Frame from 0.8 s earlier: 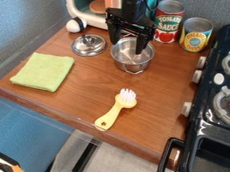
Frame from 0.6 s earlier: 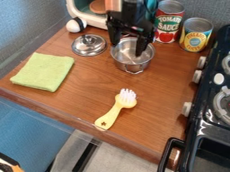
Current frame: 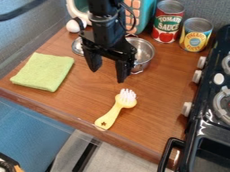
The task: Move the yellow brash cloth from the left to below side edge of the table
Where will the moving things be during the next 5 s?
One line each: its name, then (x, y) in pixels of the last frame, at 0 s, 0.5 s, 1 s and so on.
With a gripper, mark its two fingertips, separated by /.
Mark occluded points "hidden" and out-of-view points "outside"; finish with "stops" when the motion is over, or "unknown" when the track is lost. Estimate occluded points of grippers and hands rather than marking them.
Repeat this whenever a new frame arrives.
yellow brush with white bristles: (116, 109) (116, 109) (116, 109) (112, 106) (94, 89) (57, 66) (19, 52) (24, 62) (29, 71) (56, 86) (86, 100)
folded yellow-green cloth: (43, 72) (43, 72) (43, 72) (43, 72) (43, 72) (43, 72) (43, 72) (47, 74) (51, 76) (81, 92) (111, 106)
black robot gripper: (94, 71)/(120, 83) (94, 100)/(119, 114) (99, 112)/(120, 125) (97, 115)/(114, 125) (79, 97)/(94, 105) (42, 75)/(58, 80) (6, 63)/(22, 65) (12, 73)/(28, 76) (18, 84)/(34, 87) (45, 98)/(61, 102) (74, 111)/(91, 117)

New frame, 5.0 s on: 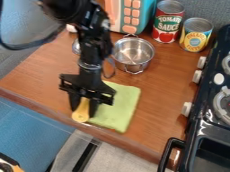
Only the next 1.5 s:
yellow brush with white bristles: (86, 100) (90, 91) (93, 81) (96, 74)
folded yellow-green cloth: (111, 106) (116, 107) (122, 109) (127, 111)
black robot gripper: (74, 111)/(91, 117) (78, 102)/(95, 108) (82, 93)/(99, 99) (85, 86)/(102, 92)

